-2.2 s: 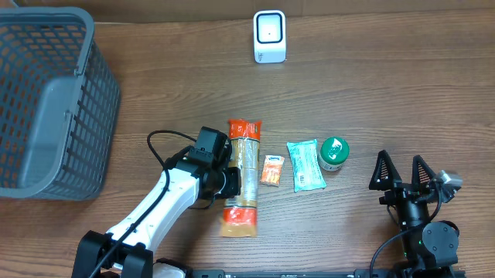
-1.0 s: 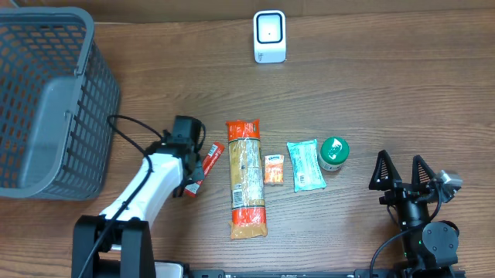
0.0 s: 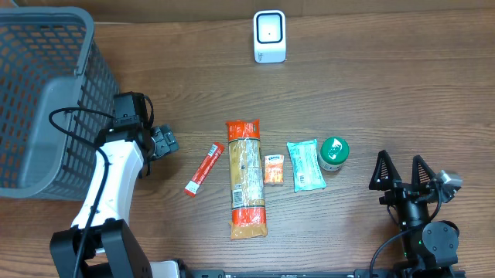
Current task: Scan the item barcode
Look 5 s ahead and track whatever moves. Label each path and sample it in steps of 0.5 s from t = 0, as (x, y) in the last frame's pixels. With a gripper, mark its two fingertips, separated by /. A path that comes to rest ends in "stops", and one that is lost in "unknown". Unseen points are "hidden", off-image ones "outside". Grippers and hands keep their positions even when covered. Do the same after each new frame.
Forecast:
robot's right gripper: (384, 152)/(416, 158) (384, 152)/(416, 158) (384, 152)/(416, 158) (373, 156)/(404, 157) (388, 155)/(423, 157) (392, 134)/(438, 145) (358, 121)/(394, 132) (332, 136)/(371, 145) (325, 145)/(361, 155) (318, 149)/(352, 155) (319, 149)/(353, 154)

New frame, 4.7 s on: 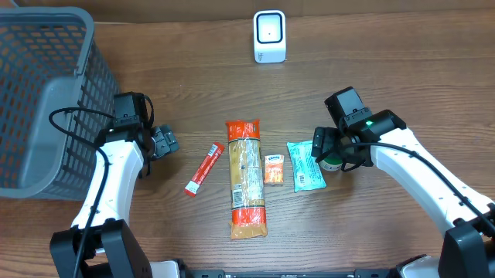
robot's right gripper: (318, 149)/(352, 154) (320, 149)/(353, 154) (323, 154)/(350, 157) (324, 159)/(352, 155) (322, 157)/(355, 153) (320, 157)/(352, 153) (322, 159)/(349, 156) stops

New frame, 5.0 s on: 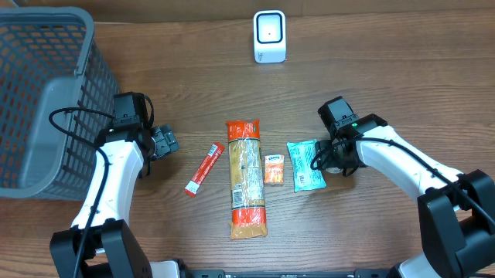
jar with green lid: (335, 156) (335, 148) (329, 112) hidden hidden hidden hidden (275, 12) (273, 10) (271, 6) hidden
robot's right gripper: (323, 163)/(348, 160) (324, 151)/(348, 148) (317, 114)/(343, 111) (300, 81)/(326, 79) (290, 74)/(314, 72) (288, 68)/(312, 66) (282, 52)/(306, 50) (268, 34)/(290, 31) (263, 22)/(284, 20) (263, 5)/(285, 5) (262, 11)/(283, 11)

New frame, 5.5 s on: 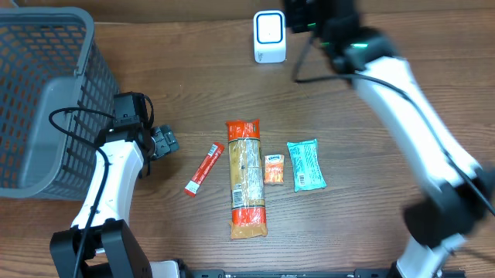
jar with green lid: hidden (392, 109) (401, 142) (403, 144) (404, 145) hidden (404, 145) stops
robot's right gripper: outside (382, 115)/(409, 118) (387, 143)/(412, 150) (385, 116)/(424, 127) (340, 124)/(357, 123) (307, 147)/(323, 142) (311, 160)/(327, 156) (313, 161)/(330, 158) (322, 149)/(351, 149) (322, 143)/(322, 143) (314, 156)/(314, 156)

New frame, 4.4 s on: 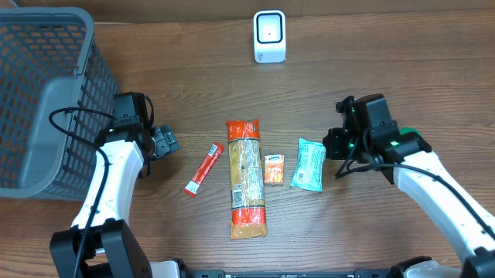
teal wipes packet: (309, 165) (313, 166) (321, 168) (330, 171) (330, 171) (330, 171) (330, 171) (333, 170) stops
robot's right gripper: (325, 143)/(325, 143) (313, 154)/(313, 154) (333, 163)/(333, 163) (332, 160)/(332, 160) (323, 173)/(323, 173) (318, 173)/(318, 173) (315, 177)/(315, 177) (319, 177)/(319, 177) (319, 174)/(319, 174) (316, 167)/(316, 167) (345, 175)/(345, 175)

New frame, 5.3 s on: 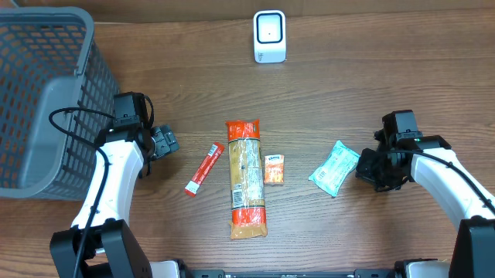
teal wipes packet: (335, 168) (332, 168) (329, 168) (327, 168) (327, 168) (325, 165) (325, 166) (324, 168) stops
robot's right gripper: (361, 177)/(361, 177) (360, 170)/(360, 170) (341, 161)/(341, 161) (342, 168)/(342, 168) (332, 182)/(332, 182) (325, 172)/(325, 172) (326, 184)/(326, 184) (322, 197)/(322, 197) (320, 153)/(334, 152) (328, 156)/(345, 155) (346, 173)/(363, 174)

